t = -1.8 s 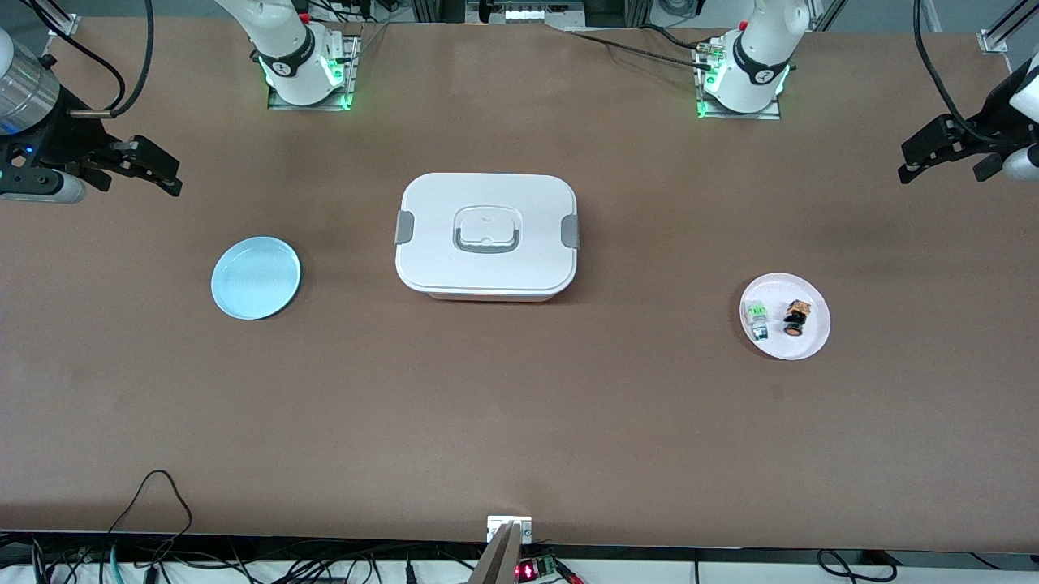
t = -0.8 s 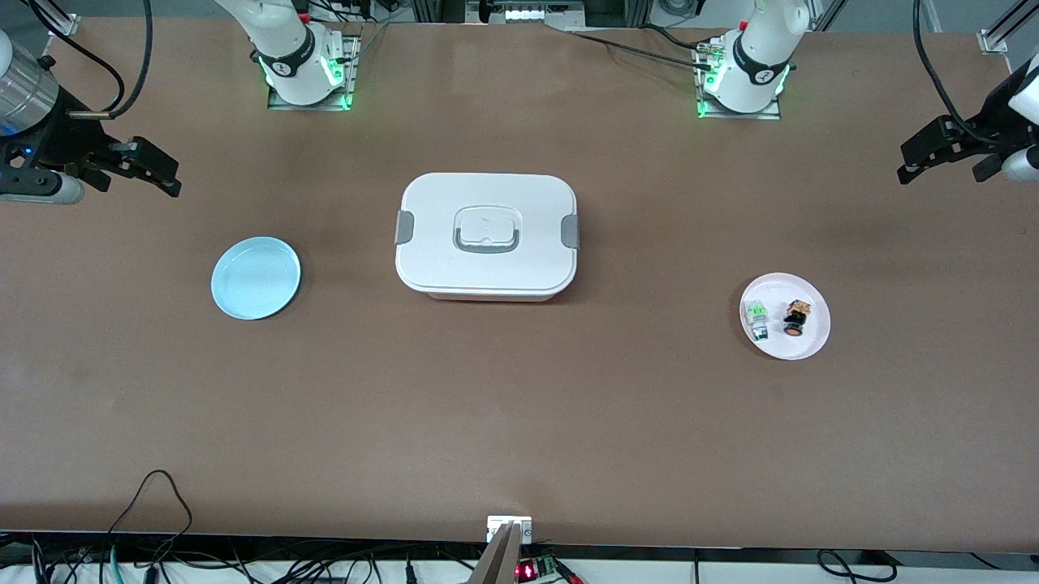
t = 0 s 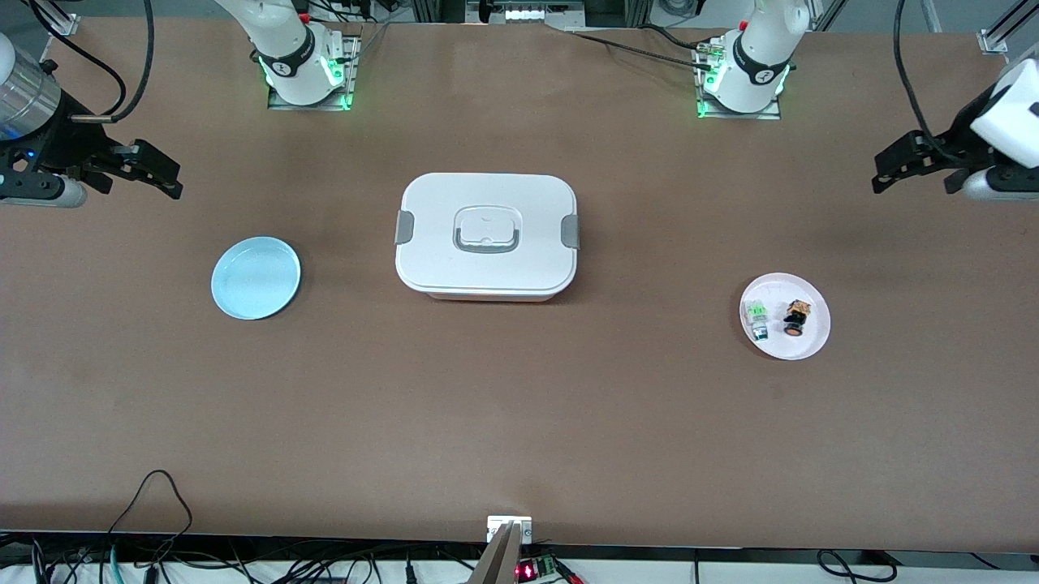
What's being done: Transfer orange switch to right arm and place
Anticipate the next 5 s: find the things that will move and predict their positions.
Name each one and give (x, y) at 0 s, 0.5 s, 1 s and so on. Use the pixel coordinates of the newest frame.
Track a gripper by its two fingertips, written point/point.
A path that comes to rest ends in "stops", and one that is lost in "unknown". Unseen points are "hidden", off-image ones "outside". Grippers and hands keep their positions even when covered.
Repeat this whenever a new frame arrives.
orange and black switch: (795, 318) (795, 318) (795, 318) (795, 318) (795, 318) (795, 318) (795, 318) (795, 318) (775, 304) (688, 286) (584, 247)
robot's left gripper: (876, 187)/(942, 188) (836, 212)/(896, 216) (820, 255)/(864, 281) (811, 273)/(829, 316) (805, 291)/(800, 333) (805, 298)/(797, 337) (804, 297)/(797, 335) (799, 305)/(793, 335) (779, 290)/(775, 321) (683, 268)/(681, 304) (577, 227)/(576, 270)
robot's right gripper: (112, 186)/(177, 191) (112, 186)/(177, 191) (112, 186)/(177, 192) (112, 186)/(177, 192) (112, 186)/(177, 192) (112, 186)/(177, 192) (112, 186)/(177, 191) (112, 186)/(177, 191) (112, 186)/(177, 192) (119, 188)/(183, 194) (205, 174)/(247, 169)

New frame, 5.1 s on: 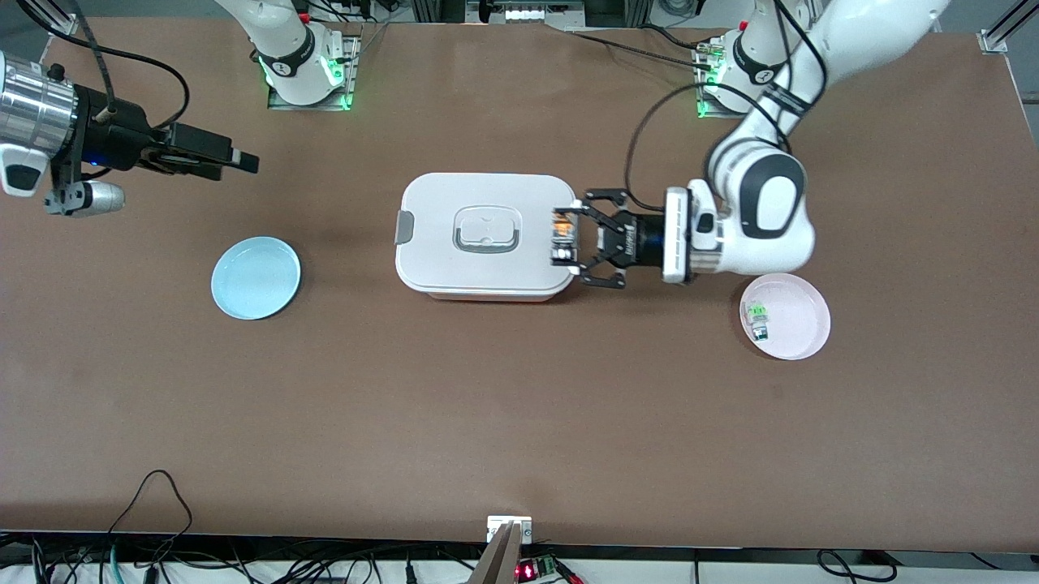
orange and black switch: (563, 238) (477, 189) (442, 170) (429, 166) (429, 165) (429, 165) (428, 166) (415, 170) (389, 181) (321, 218) (268, 249)
robot's left gripper: (554, 215)/(552, 261) (465, 161)/(465, 213) (430, 145)/(433, 196) (416, 138)/(420, 191) (416, 139)/(421, 191) (416, 139)/(421, 192) (416, 139)/(420, 192) (425, 130)/(431, 201) (547, 220)/(569, 291) (715, 288)/(749, 354) (854, 300)/(892, 356)
robot's right gripper: (222, 172)/(258, 166) (290, 186)/(297, 185) (357, 198)/(356, 202) (417, 186)/(420, 193) (425, 159)/(429, 161) (437, 149)/(442, 150) (441, 149)/(444, 149) (441, 149)/(443, 150) (390, 171)/(402, 164) (305, 214)/(321, 197) (251, 252)/(262, 232)

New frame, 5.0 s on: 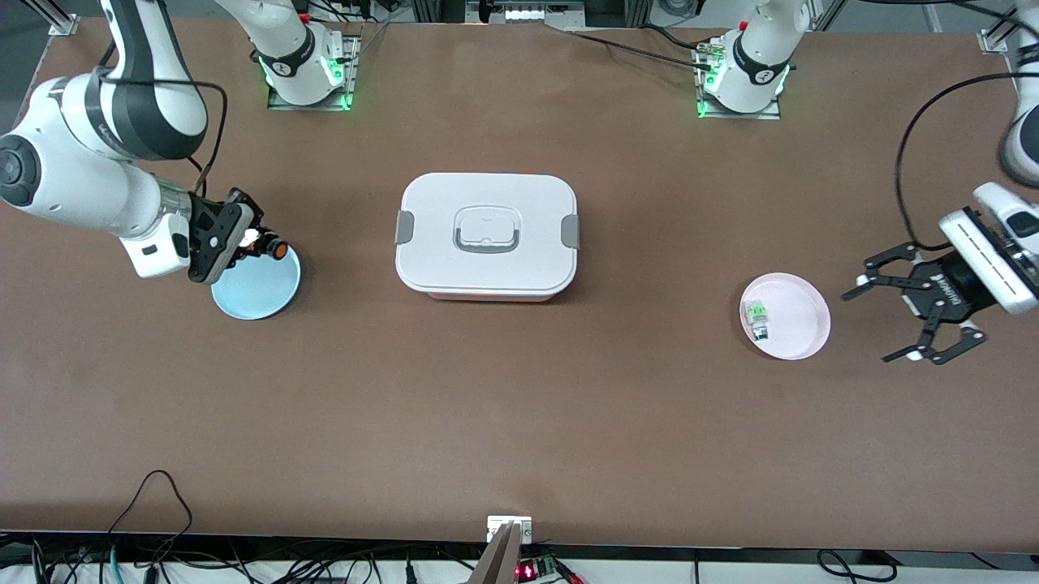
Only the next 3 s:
orange and black switch: (270, 247) (250, 272) (261, 282) stops
robot's left gripper: (845, 302)/(882, 358) (911, 268)/(960, 323) (913, 210)/(977, 251) (922, 201)/(993, 239) (903, 179)/(976, 194) (894, 176)/(965, 184) (911, 178)/(982, 183)
robot's right gripper: (255, 249)/(266, 230) (236, 276)/(246, 258) (247, 286)/(256, 270) (230, 302)/(251, 264) (195, 295)/(231, 260) (163, 259)/(216, 238) (123, 186)/(186, 173)

